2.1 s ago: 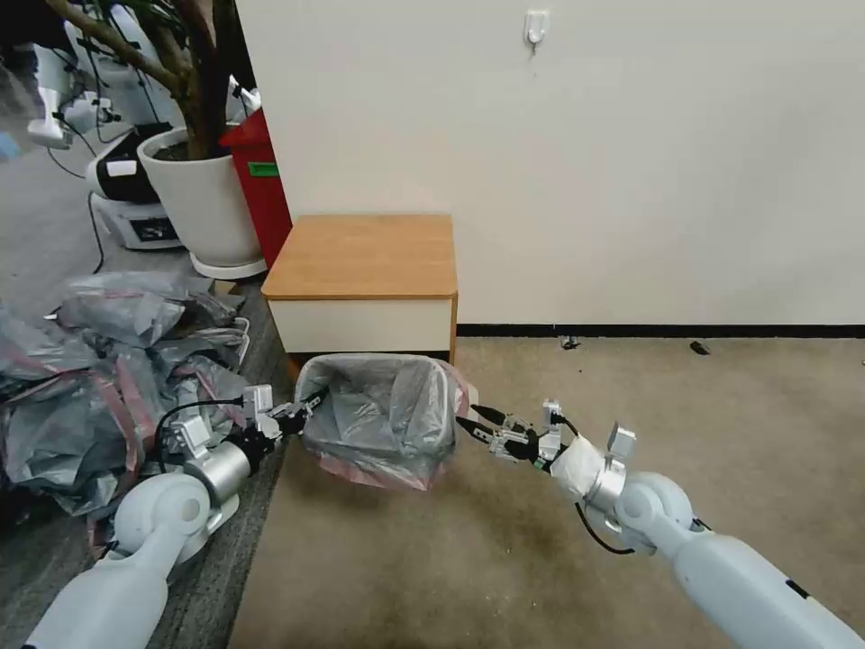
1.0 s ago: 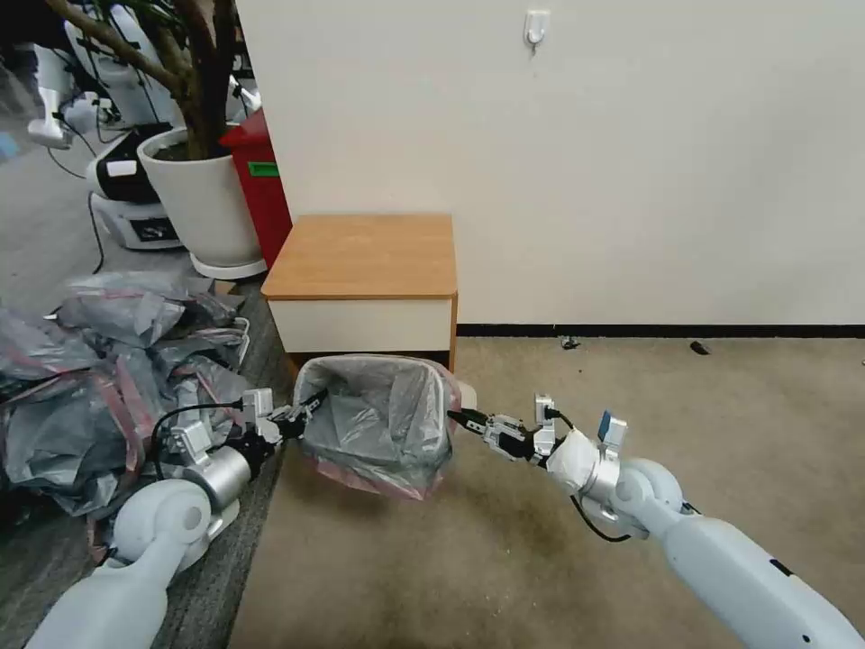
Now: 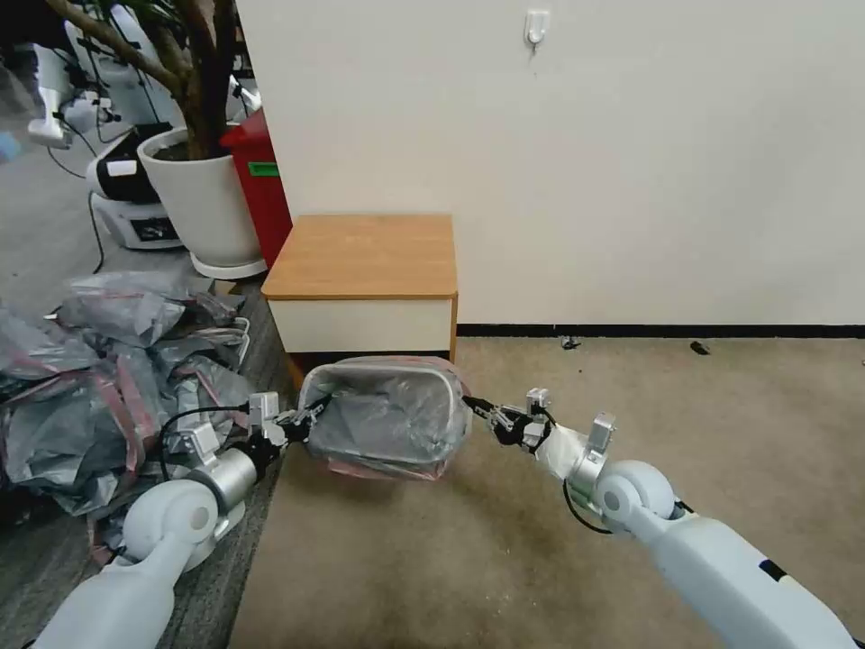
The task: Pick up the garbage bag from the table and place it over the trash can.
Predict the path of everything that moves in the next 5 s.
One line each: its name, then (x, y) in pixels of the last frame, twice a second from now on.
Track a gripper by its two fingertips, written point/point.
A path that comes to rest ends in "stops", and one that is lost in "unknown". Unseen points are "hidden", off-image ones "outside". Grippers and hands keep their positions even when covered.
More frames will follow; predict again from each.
beige trash can: (385, 415) (382, 415) (377, 413) (372, 411) (374, 416) (403, 438) (423, 446) (430, 451) (439, 453) (449, 453) (456, 454)
gray garbage bag: (385, 419) (386, 419) (381, 417) (374, 415) (374, 419) (404, 442) (424, 449) (432, 452) (440, 454) (450, 455) (457, 455)
robot's left gripper: (329, 397)/(330, 397) (334, 398)/(335, 398) (314, 386)/(315, 386) (316, 391)/(317, 391) (318, 398)/(319, 398) (343, 413)/(345, 413) (363, 418)/(365, 418) (371, 421)/(373, 421) (380, 421)/(381, 421) (394, 420)/(395, 421) (401, 417)/(402, 417)
robot's right gripper: (465, 399)/(464, 399) (472, 397)/(472, 397) (503, 404)/(495, 408) (481, 388)/(464, 406) (436, 374)/(428, 386) (420, 415)/(420, 415) (428, 443)/(428, 443) (444, 444)/(444, 444) stops

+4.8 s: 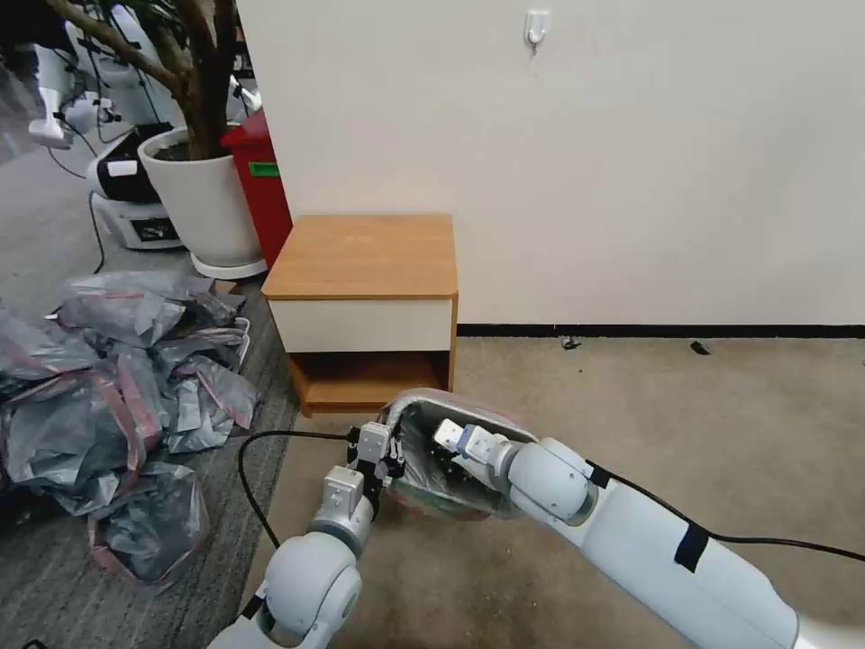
beige trash can: (456, 454) (457, 453) (461, 456) (467, 460) (470, 461) (465, 459) (458, 455) (451, 457) (443, 469) (440, 475) (438, 479)
gray garbage bag: (457, 456) (458, 454) (463, 458) (468, 461) (471, 462) (466, 460) (461, 456) (454, 457) (447, 468) (443, 471) (440, 471)
robot's left gripper: (399, 417)/(400, 417) (401, 418)/(403, 419) (405, 422)/(406, 423) (408, 419)/(409, 419) (412, 423)/(413, 423) (406, 423)/(407, 423) (400, 420)/(401, 420) (389, 438)/(391, 437) (380, 462)/(381, 462) (372, 472)/(384, 469) (348, 462)/(391, 453)
robot's right gripper: (436, 444)/(436, 444) (445, 446)/(445, 446) (449, 451)/(449, 451) (448, 458)/(448, 458) (451, 453)/(451, 453) (449, 451)/(449, 451) (446, 444)/(446, 445) (487, 374)/(487, 374) (559, 306)/(533, 319) (578, 306)/(517, 335) (583, 308)/(517, 336)

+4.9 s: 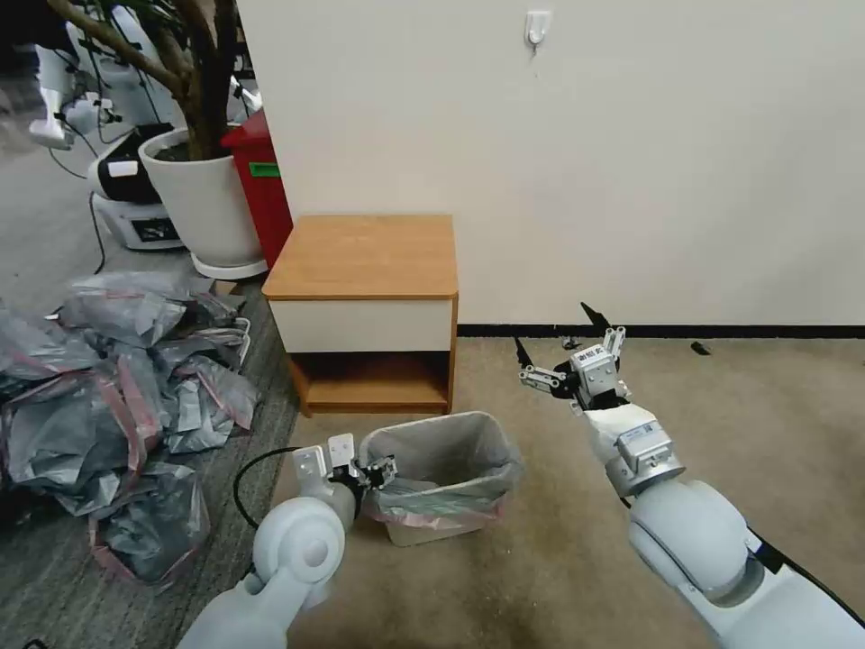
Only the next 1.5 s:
robot's left gripper: (356, 467)/(393, 458) (278, 390)/(341, 389) (209, 389)/(281, 380) (239, 415)/(307, 409)
robot's right gripper: (583, 306)/(517, 337) (607, 304)/(539, 320) (679, 336)/(606, 345) (664, 380)/(595, 388)

